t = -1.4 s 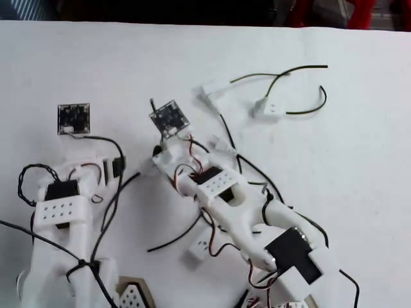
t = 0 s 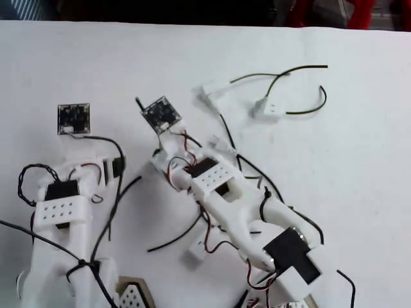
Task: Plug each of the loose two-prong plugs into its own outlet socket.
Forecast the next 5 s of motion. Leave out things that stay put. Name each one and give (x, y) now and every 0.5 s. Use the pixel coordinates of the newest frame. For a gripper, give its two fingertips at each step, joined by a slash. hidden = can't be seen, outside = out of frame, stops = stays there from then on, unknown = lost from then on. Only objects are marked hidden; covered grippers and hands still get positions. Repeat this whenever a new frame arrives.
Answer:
left gripper: (125, 161)/(98, 164) (125, 162)/(98, 165) (125, 162)/(98, 165) (125, 162)/(98, 166) (125, 162)/(98, 166) (125, 162)/(97, 166) (122, 161)/(95, 166) (129, 140)/(94, 146) (156, 143)/(121, 142) (147, 137)/(105, 134) (139, 141)/(98, 136)
right gripper: (155, 155)/(167, 150) (156, 158)/(168, 151) (157, 160)/(168, 153) (158, 161)/(169, 153) (158, 158)/(170, 151) (157, 159)/(169, 151) (156, 159)/(168, 151) (156, 164)/(168, 157) (158, 165)/(170, 157) stops

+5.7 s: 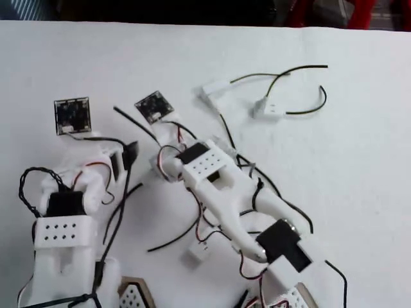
white outlet socket with black wire: (157, 175) (158, 175) (186, 149) (215, 123) (238, 103) (239, 105) stops
white two-prong plug with black wire: (164, 156) (164, 158) (197, 132) (230, 107) (256, 87) hidden hidden hidden hidden hidden hidden
white two-prong plug with black wire: (223, 146) (223, 146) (223, 146) (223, 146) (223, 146) (223, 146) (223, 146) (227, 144) (230, 141) (232, 139) (232, 138)
right gripper: (158, 161)/(170, 153) (158, 162)/(170, 155) (190, 137)/(202, 132) (222, 112)/(235, 109) (247, 96)/(261, 94) (243, 112)/(260, 113) (240, 128)/(259, 132) (240, 134)/(257, 139) (240, 140)/(256, 146) (242, 139)/(256, 149) (241, 135)/(255, 146)

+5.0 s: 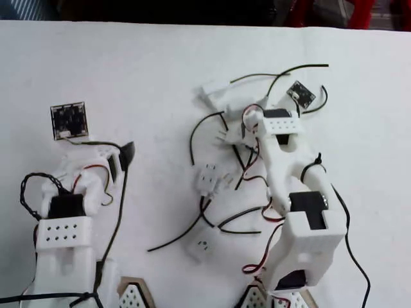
white two-prong plug with black wire: (232, 138) (232, 138) (231, 137) (231, 136) (234, 135) (236, 138) (243, 136) (253, 132) (240, 148) (229, 162) (230, 165)
right gripper: (241, 135)/(255, 146) (232, 127)/(247, 139) (220, 129)/(236, 139) (222, 130)/(237, 141) (230, 129)/(242, 142) (238, 131)/(247, 144) (240, 128)/(252, 141) (240, 123)/(258, 134) (225, 143)/(243, 150) (214, 161)/(232, 165) (216, 164)/(235, 165)

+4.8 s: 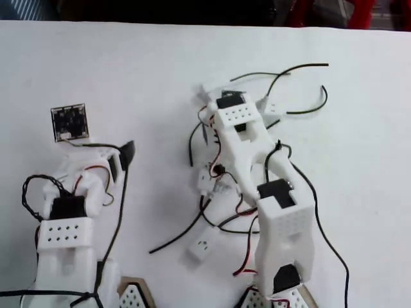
white two-prong plug with black wire: (228, 167) (234, 162) (244, 162) (243, 167) (248, 173) (251, 176) stops
right gripper: (217, 168)/(234, 169) (215, 157)/(236, 160) (234, 160)/(252, 153) (235, 169)/(252, 161) (240, 176)/(255, 168) (243, 178)/(256, 171) (244, 177)/(257, 171) stops

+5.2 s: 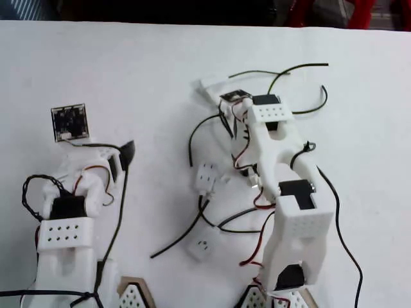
white two-prong plug with black wire: (253, 177) (231, 172) (209, 166) (206, 169) (219, 165) (253, 152) (266, 149) (266, 149) (266, 150) (266, 151) (253, 153)
white outlet socket with black wire: (206, 177) (206, 177) (206, 177) (206, 177) (206, 177) (206, 177) (206, 177) (192, 170) (189, 168) (189, 168) (188, 165)
left gripper: (134, 141)/(94, 141) (156, 138)/(116, 134) (179, 135)/(139, 126) (194, 150)/(152, 136) (203, 166)/(164, 148) (205, 182)/(173, 162) (218, 188)/(190, 170) (204, 178)/(183, 162) (200, 177)/(180, 159) (200, 178)/(179, 160) (188, 169)/(164, 153)
right gripper: (245, 175)/(258, 169) (223, 172)/(236, 166) (201, 169)/(214, 162) (199, 171)/(212, 165) (211, 165)/(225, 162) (246, 148)/(260, 148) (259, 144)/(273, 146) (259, 144)/(273, 146) (259, 146)/(272, 147) (259, 147)/(272, 148) (246, 150)/(259, 149)

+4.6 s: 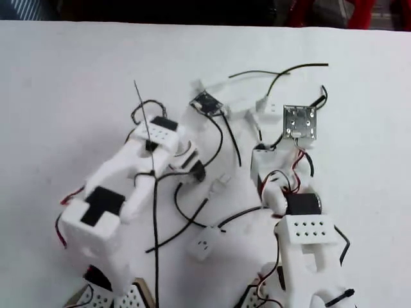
white two-prong plug with black wire: (266, 151) (250, 153) (234, 156) (212, 156) (194, 151) (190, 148) (190, 147) (190, 147) (191, 147) (207, 128) (227, 104)
white outlet socket with black wire: (189, 168) (187, 164) (185, 161) (184, 158) (184, 158) (184, 158) (184, 158) (185, 159) (185, 159) (202, 140) (222, 115)
left gripper: (200, 178)/(179, 160) (185, 167)/(160, 152) (170, 155)/(141, 143) (157, 145)/(123, 137) (155, 141)/(115, 137) (155, 143)/(115, 139) (155, 143)/(115, 139) (155, 144)/(115, 140) (155, 146)/(116, 142) stops
right gripper: (259, 147)/(272, 148) (243, 150)/(256, 149) (226, 153)/(240, 151) (204, 155)/(217, 150) (187, 151)/(200, 146) (184, 150)/(197, 144) (183, 150)/(197, 144) (184, 150)/(197, 144) (185, 151)/(198, 145) (201, 131)/(215, 127) (222, 106)/(235, 104)

